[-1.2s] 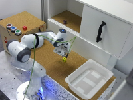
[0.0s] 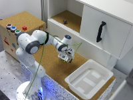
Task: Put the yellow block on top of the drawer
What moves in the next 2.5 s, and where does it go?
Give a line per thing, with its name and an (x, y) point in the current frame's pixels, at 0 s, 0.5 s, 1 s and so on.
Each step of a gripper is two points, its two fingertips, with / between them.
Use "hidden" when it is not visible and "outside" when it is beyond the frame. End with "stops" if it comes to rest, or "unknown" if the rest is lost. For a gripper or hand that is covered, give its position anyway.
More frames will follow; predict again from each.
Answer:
yellow block: (64, 60) (64, 59) (62, 52) (55, 39) hidden hidden
gripper: (68, 60)/(62, 56) (67, 58)/(64, 57) (65, 51)/(63, 50) (56, 36)/(53, 35) (43, 26)/(40, 27) (34, 21)/(32, 22)

